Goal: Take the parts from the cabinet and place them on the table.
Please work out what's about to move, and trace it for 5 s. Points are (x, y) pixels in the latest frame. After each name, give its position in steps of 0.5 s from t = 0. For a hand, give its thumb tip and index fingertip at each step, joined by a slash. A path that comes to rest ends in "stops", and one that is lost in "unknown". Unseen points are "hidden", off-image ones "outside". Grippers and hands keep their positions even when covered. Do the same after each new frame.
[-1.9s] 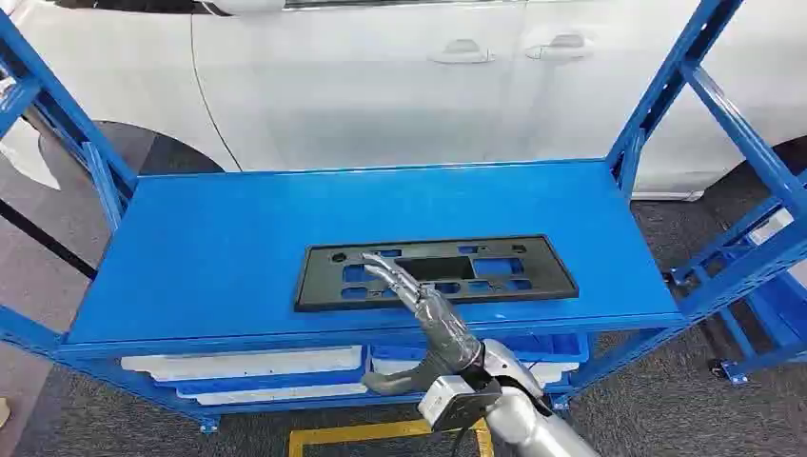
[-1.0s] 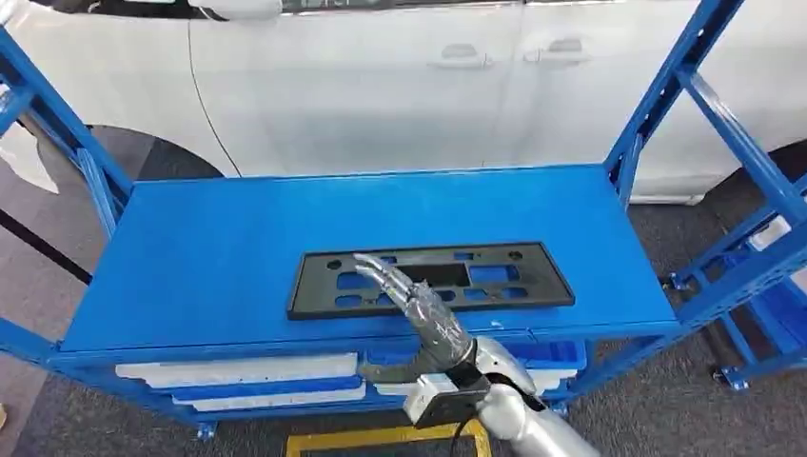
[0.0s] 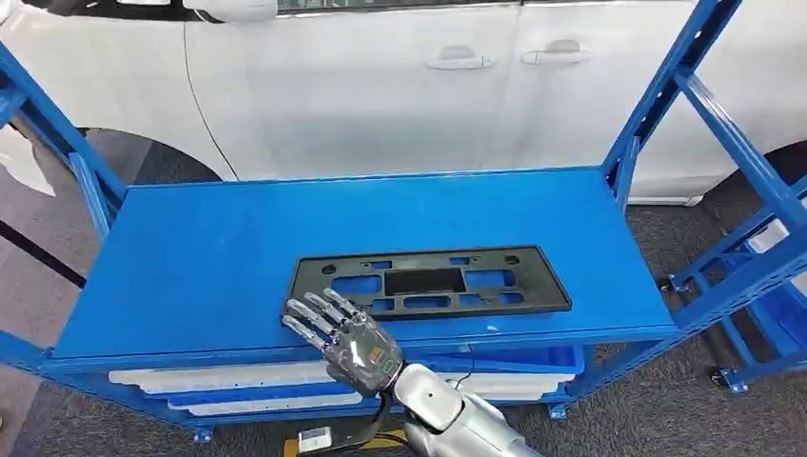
black license plate holder: (424, 284) (410, 285) (423, 284) (414, 284) (422, 279) (426, 279) (429, 270) (438, 262) (440, 260) stops
right robot hand: (328, 369)/(284, 318) (322, 356)/(277, 306) (317, 335)/(277, 280) (317, 329)/(280, 269) (325, 306)/(295, 263) (330, 306)/(301, 271) (361, 278)/(343, 248) (376, 269)/(369, 255) (380, 268)/(373, 256) stops

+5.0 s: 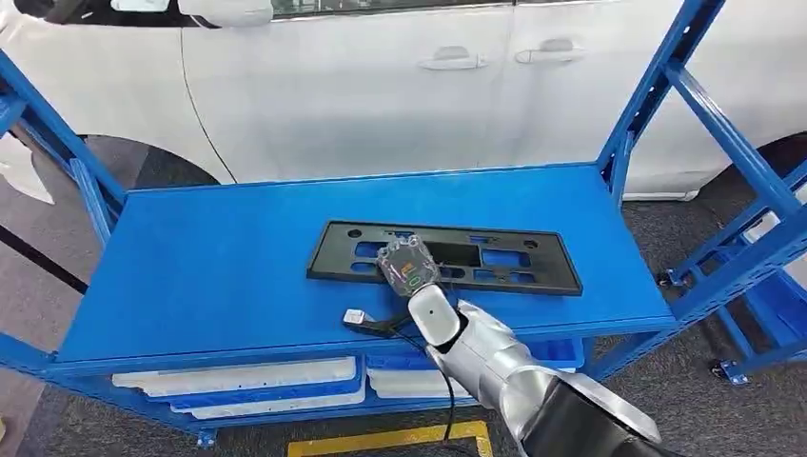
black license plate holder: (444, 258) (435, 249) (485, 170) (473, 217) (464, 256) (467, 263) (478, 277) (489, 291) (507, 290) (505, 269) (503, 248)
right robot hand: (386, 266)/(380, 256) (383, 258)/(376, 249) (514, 206)/(502, 208) (485, 259)/(475, 263) (479, 300)/(469, 306) (480, 306)/(470, 311) (500, 321)/(492, 327) (520, 337)/(513, 343) (542, 340)/(536, 346) (539, 314)/(533, 321) (536, 289)/(530, 295)

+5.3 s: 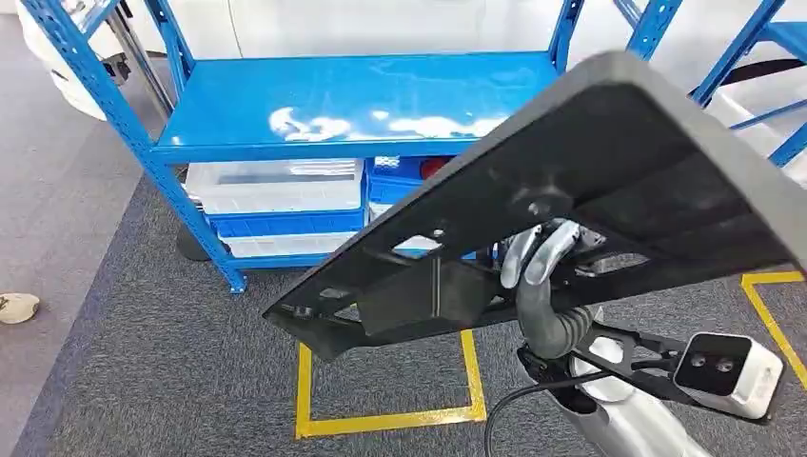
black license plate holder: (502, 235) (490, 264) (488, 278) (494, 281) (501, 313) (508, 326) (514, 343) (532, 331) (550, 299) (559, 278) (567, 285)
right robot hand: (535, 274)/(528, 280) (517, 300)/(511, 306) (511, 312)/(505, 318) (513, 316)/(506, 322) (514, 347)/(508, 353) (524, 357)/(517, 363) (536, 374)/(529, 379) (557, 363)/(551, 369) (576, 336)/(571, 342) (589, 319)/(583, 324) (599, 332)/(593, 336)

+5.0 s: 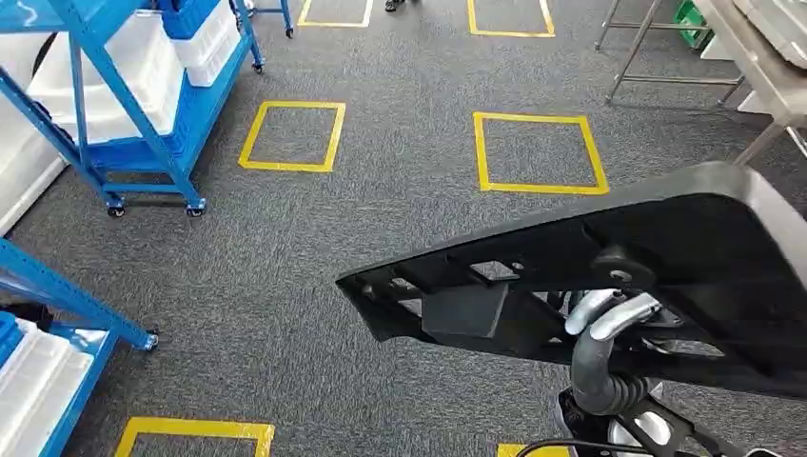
black license plate holder: (567, 285) (549, 294) (531, 303) (517, 301) (506, 293) (496, 284) (485, 278) (479, 274) (478, 273) (475, 268) (470, 257)
right robot hand: (599, 332)/(593, 336) (575, 336)/(568, 339) (551, 340)/(543, 343) (534, 337)/(526, 339) (523, 328)/(514, 330) (511, 319)/(502, 321) (499, 314)/(489, 315) (492, 312)/(481, 312) (491, 311)/(480, 311) (488, 306)/(477, 307) (484, 296)/(473, 295)

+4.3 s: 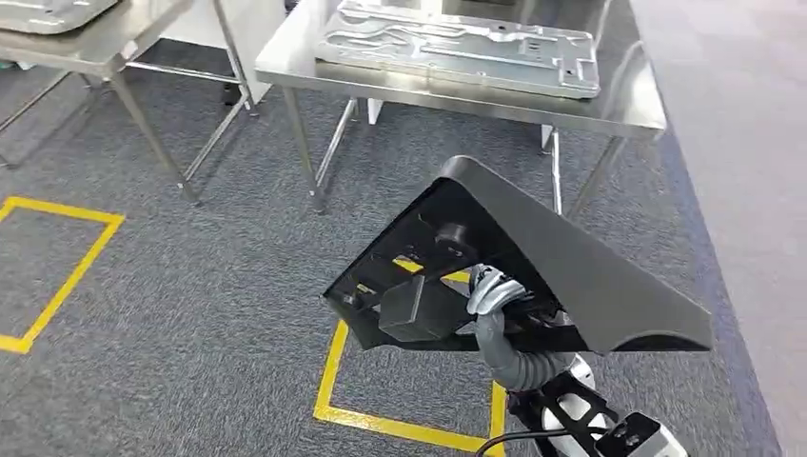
black license plate holder: (477, 273) (472, 261) (467, 250) (467, 250) (479, 255) (481, 256) (483, 257) (482, 260) (481, 261) (487, 256) (492, 252)
right robot hand: (489, 311)/(479, 312) (485, 300)/(475, 300) (482, 289)/(470, 288) (482, 287)/(470, 285) (489, 294)/(479, 293) (492, 296)/(481, 295) (494, 299)/(484, 297) (494, 301)/(483, 300) (492, 302)/(482, 300) (502, 298)/(492, 297) (508, 294)/(498, 293)

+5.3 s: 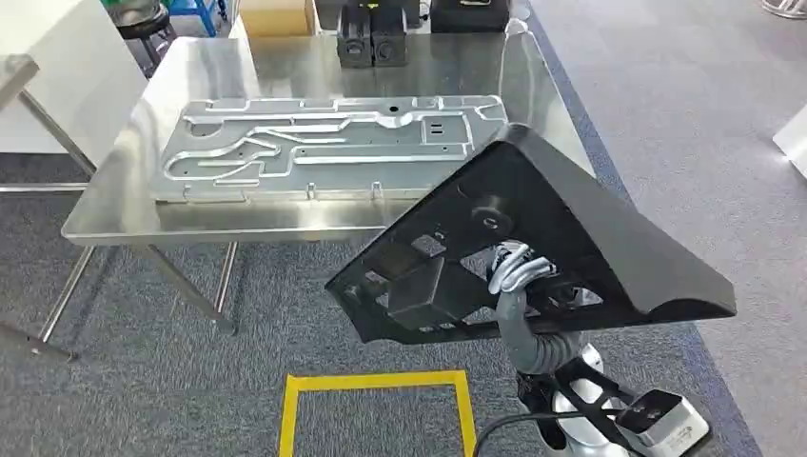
black license plate holder: (496, 247) (501, 242) (498, 244) (511, 145) (524, 46) (511, 12) (475, 32) (427, 173) (407, 235) (410, 237) (414, 237)
right robot hand: (512, 290)/(502, 289) (512, 288)/(502, 287) (512, 289)/(502, 288) (513, 176)/(511, 171) (514, 63)/(521, 54) (497, 21)/(508, 11) (468, 38)/(474, 22) (371, 181)/(366, 168) (336, 254)/(327, 243) (339, 258)/(328, 242) (340, 259)/(328, 239)

